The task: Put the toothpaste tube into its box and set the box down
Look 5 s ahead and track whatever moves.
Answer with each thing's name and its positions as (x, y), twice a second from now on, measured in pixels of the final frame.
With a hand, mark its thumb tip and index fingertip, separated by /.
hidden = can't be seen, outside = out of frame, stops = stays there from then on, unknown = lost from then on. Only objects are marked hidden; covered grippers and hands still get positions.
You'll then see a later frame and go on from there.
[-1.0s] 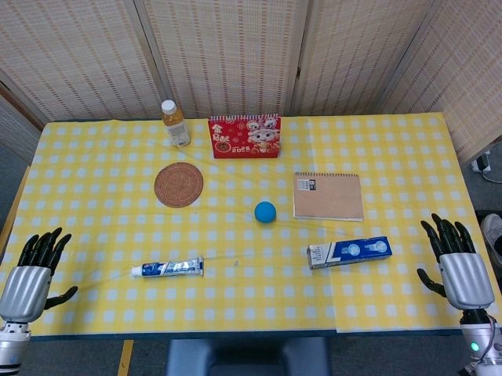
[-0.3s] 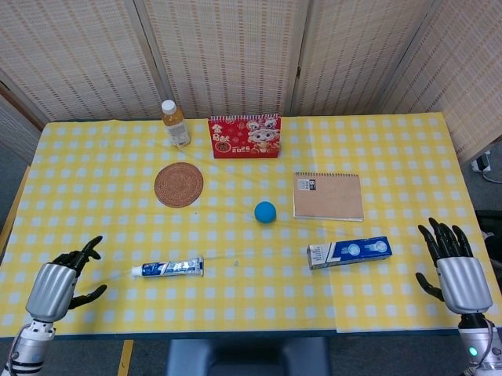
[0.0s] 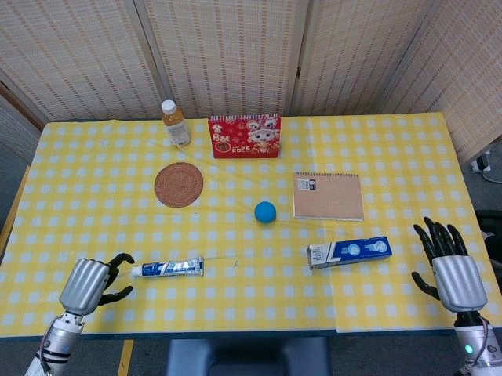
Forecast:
blue and white toothpaste tube: (169, 268) (169, 268) (169, 268) (169, 269) (170, 268) (184, 265) (187, 266) (184, 265) (180, 258) (167, 242) (171, 235)
blue and white toothpaste box: (349, 252) (349, 252) (349, 252) (349, 252) (349, 252) (349, 252) (349, 252) (349, 252) (345, 252) (330, 244) (300, 243)
left robot hand: (132, 287)/(133, 262) (164, 285)/(168, 261) (176, 281)/(181, 257) (178, 279)/(181, 259) (180, 275)/(182, 260) (184, 273)/(185, 257) (184, 276)/(184, 257) (181, 275)/(180, 255) (178, 269)/(176, 249) (166, 253)/(162, 232) (171, 247)/(165, 222)
right robot hand: (413, 273)/(414, 225) (415, 271)/(417, 224) (415, 271)/(418, 224) (417, 270)/(419, 223) (416, 271)/(418, 223) (405, 268)/(402, 221) (379, 264)/(367, 228) (361, 266)/(349, 235) (354, 264)/(347, 238) (339, 257)/(337, 233) (308, 257)/(306, 230)

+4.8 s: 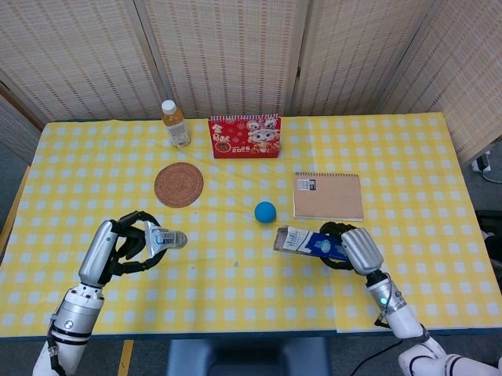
blue and white toothpaste tube: (165, 239) (178, 231) (194, 229) (207, 230) (212, 233) hidden hidden hidden hidden hidden hidden
blue and white toothpaste box: (313, 244) (285, 243) (258, 244) (240, 244) (235, 242) (234, 243) (237, 243) (252, 245) (275, 255) (284, 256) (284, 255)
left robot hand: (166, 250)/(160, 227) (177, 244)/(172, 217) (193, 241)/(188, 213) (204, 242)/(198, 212) (211, 243)/(203, 214) (218, 254)/(205, 196) (218, 259)/(202, 180) (183, 249)/(171, 179) (127, 244)/(126, 188) (118, 252)/(118, 196) (97, 264)/(96, 209)
right robot hand: (322, 257)/(320, 232) (292, 258)/(291, 228) (264, 260)/(263, 229) (246, 262)/(244, 229) (240, 259)/(240, 226) (240, 260)/(240, 227) (244, 260)/(242, 227) (260, 261)/(257, 229) (285, 266)/(279, 236) (298, 265)/(286, 230) (350, 257)/(340, 212)

